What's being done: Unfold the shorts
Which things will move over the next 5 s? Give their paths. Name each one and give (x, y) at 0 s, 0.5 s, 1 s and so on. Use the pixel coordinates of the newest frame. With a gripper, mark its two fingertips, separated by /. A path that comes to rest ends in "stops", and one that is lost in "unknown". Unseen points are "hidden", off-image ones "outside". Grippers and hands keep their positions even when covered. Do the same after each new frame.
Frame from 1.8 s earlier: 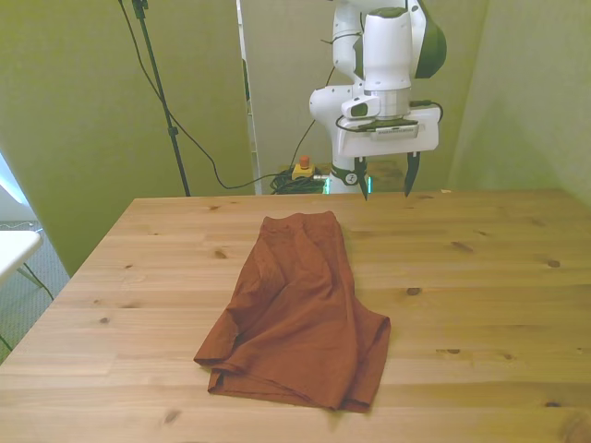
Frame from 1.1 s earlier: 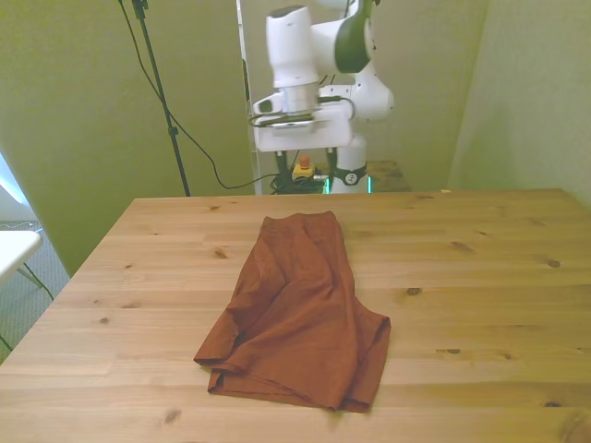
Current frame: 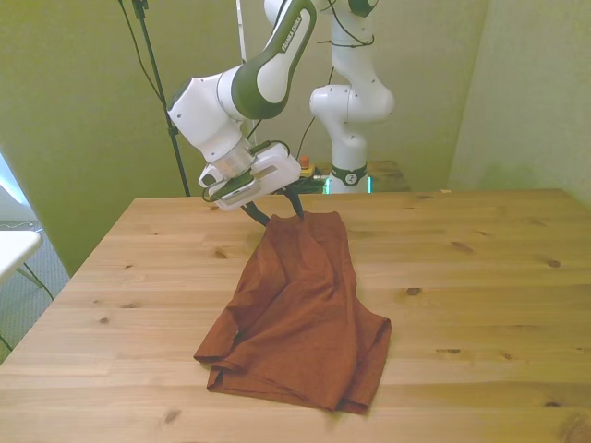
rust-brown shorts: (300, 321) (302, 321) (304, 321) (305, 320) (308, 318) (314, 315) (319, 314) stops
gripper: (273, 226)/(302, 215) (279, 224)/(297, 217) (284, 221)/(290, 218) (303, 209)/(303, 209) (363, 204)/(363, 204) (407, 203)/(407, 203) (423, 209)/(436, 204) (289, 255)/(326, 259) (237, 274)/(275, 301) (246, 281)/(284, 308) (254, 295)/(293, 322)

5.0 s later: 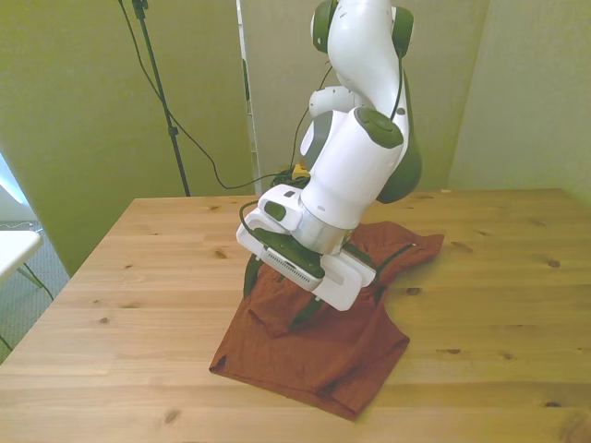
rust-brown shorts: (319, 314) (318, 313) (317, 312) (317, 312) (313, 307) (313, 308) (312, 308) (328, 312) (348, 318) (367, 323) (372, 324)
gripper: (254, 295)/(293, 322) (245, 295)/(282, 322) (242, 295)/(280, 322) (253, 302)/(281, 321) (264, 305)/(277, 314) (270, 306)/(271, 307) (324, 303)/(324, 303) (421, 342)/(421, 342) (513, 357)/(513, 357) (531, 372)/(531, 372) (523, 366)/(543, 370)

